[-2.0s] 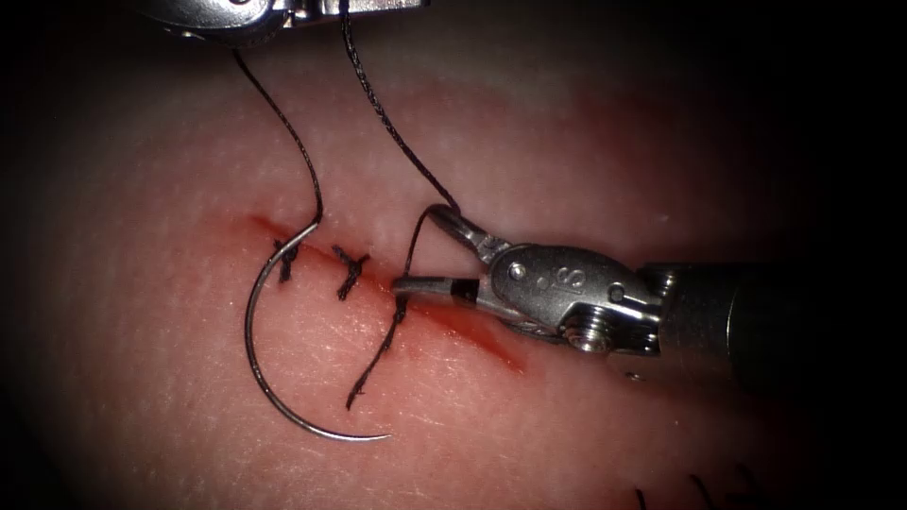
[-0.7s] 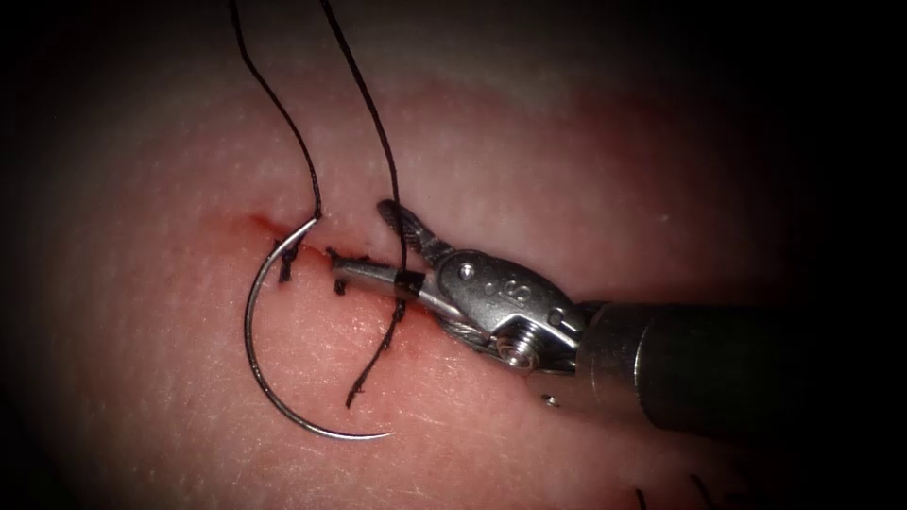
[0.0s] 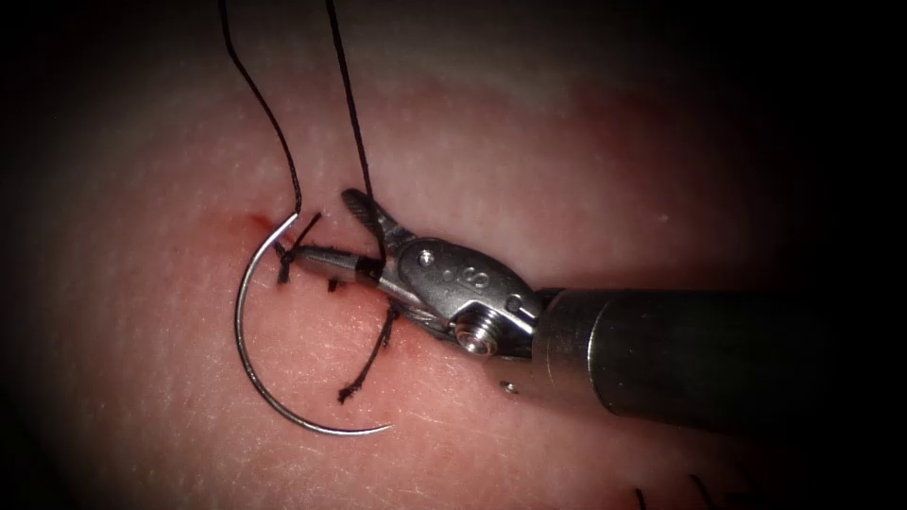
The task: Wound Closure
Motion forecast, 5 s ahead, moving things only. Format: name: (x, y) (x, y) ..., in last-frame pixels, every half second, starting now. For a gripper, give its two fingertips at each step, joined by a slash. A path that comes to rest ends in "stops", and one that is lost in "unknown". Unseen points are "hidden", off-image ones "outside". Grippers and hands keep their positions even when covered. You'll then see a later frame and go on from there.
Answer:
black suture thread: (332, 162) (326, 160) (324, 158) (329, 152) (343, 125) (332, 126) (387, 144) (447, 204) (507, 264) (539, 297) (517, 312)
left gripper: outside outside outside outside outside outside outside outside (690, 244)/(689, 261) (728, 292)/(727, 307) (693, 282)/(696, 373)
right gripper: (346, 193)/(295, 255) (335, 188)/(282, 249) (318, 191)/(276, 244) (312, 208)/(296, 232) (441, 180)/(390, 244) (520, 197)/(472, 262) (571, 208)/(520, 273) (655, 215)/(601, 278) (739, 222)/(682, 282) (830, 213)/(781, 268) (782, 197)/(726, 255)

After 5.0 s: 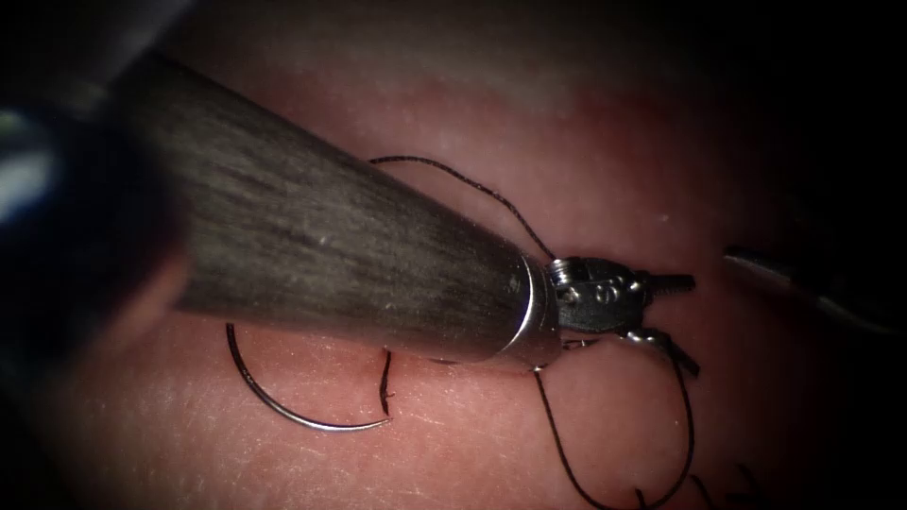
curved suture needle: (274, 343) (274, 343) (274, 343) (274, 343) (274, 343) (274, 343) (268, 347) (266, 348) (266, 348) (266, 348) (251, 349)
black suture thread: (517, 312) (473, 300) (401, 300) (308, 316) (227, 344) (224, 356) (190, 356) (159, 356) (225, 373) (333, 368) (299, 379)
left gripper: (693, 282)/(696, 373) (631, 252)/(605, 408) (528, 235)/(481, 411) (358, 237)/(316, 415) (215, 279)/(181, 446) (210, 320)/(208, 462) (105, 340)/(105, 487) (31, 305)/(14, 468) (245, 268)/(244, 494) (496, 363)/(490, 508) (444, 411)/(429, 508)
right gripper: (782, 197)/(726, 255) (767, 198)/(703, 255) (737, 188)/(673, 244) (710, 179)/(645, 240) (683, 173)/(619, 235) (666, 188)/(601, 251) (659, 194)/(594, 256) (649, 201)/(585, 265) (642, 208)/(580, 272) (642, 208)/(580, 272) (638, 214)/(576, 278)

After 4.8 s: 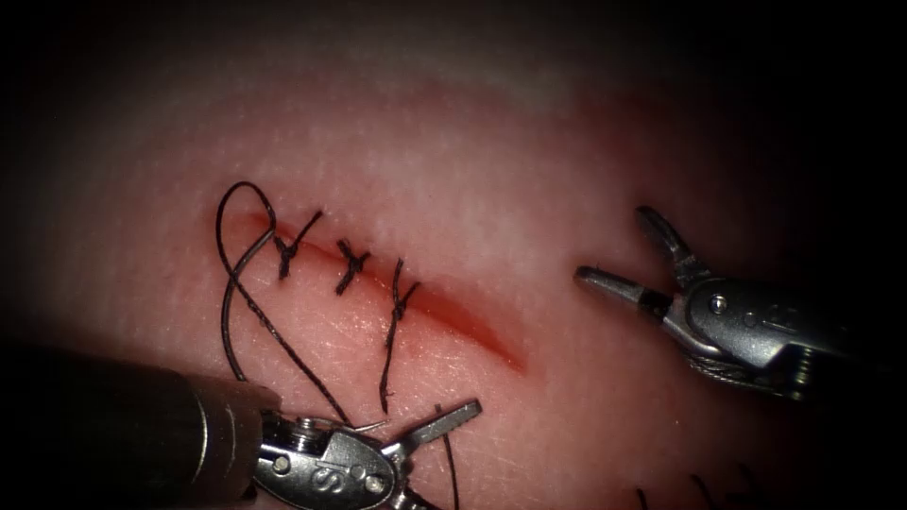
curved suture needle: (266, 348) (227, 350) (235, 353) stops
black suture thread: (323, 374) (262, 387) (99, 317) (82, 227) (186, 287) (268, 341) (263, 365) (234, 352) (252, 350) (270, 356) (277, 362)
left gripper: (478, 407)/(465, 508) (394, 418)/(374, 508) (138, 462)/(113, 508) (75, 414)/(54, 508) (318, 355)/(300, 470) (502, 324)/(480, 448) (454, 405)/(394, 500) (404, 369)/(351, 508) (428, 303)/(389, 445) (426, 259)/(412, 384) (396, 247)/(406, 353)
right gripper: (641, 208)/(578, 272) (635, 224)/(572, 288) (622, 222)/(558, 288) (594, 221)/(531, 288) (606, 228)/(544, 295) (614, 234)/(553, 300) (611, 234)/(550, 300) (610, 241)/(549, 306) (605, 243)/(545, 310) stops

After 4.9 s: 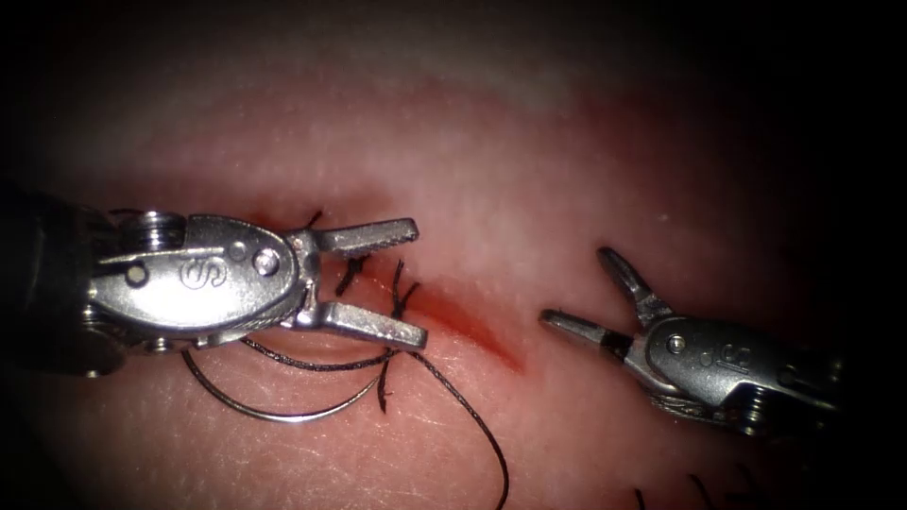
black suture thread: (282, 361) (258, 367) (254, 404) (266, 468) hidden hidden hidden hidden hidden hidden hidden
left gripper: (415, 228)/(424, 339) (321, 324)/(333, 408) outside outside (220, 353)/(197, 508) (331, 284)/(313, 469) (415, 264)/(392, 447) (413, 318)/(376, 462) (415, 338)/(378, 457) (414, 341)/(380, 446) (412, 364)/(395, 415)
right gripper: (602, 249)/(543, 315) (596, 247)/(535, 314) (593, 248)/(532, 315) (595, 252)/(534, 319) (589, 256)/(529, 322) (587, 258)/(526, 324) (585, 251)/(525, 317) (584, 241)/(524, 306) (590, 240)/(530, 305) (591, 245)/(531, 310) (591, 252)/(531, 317)

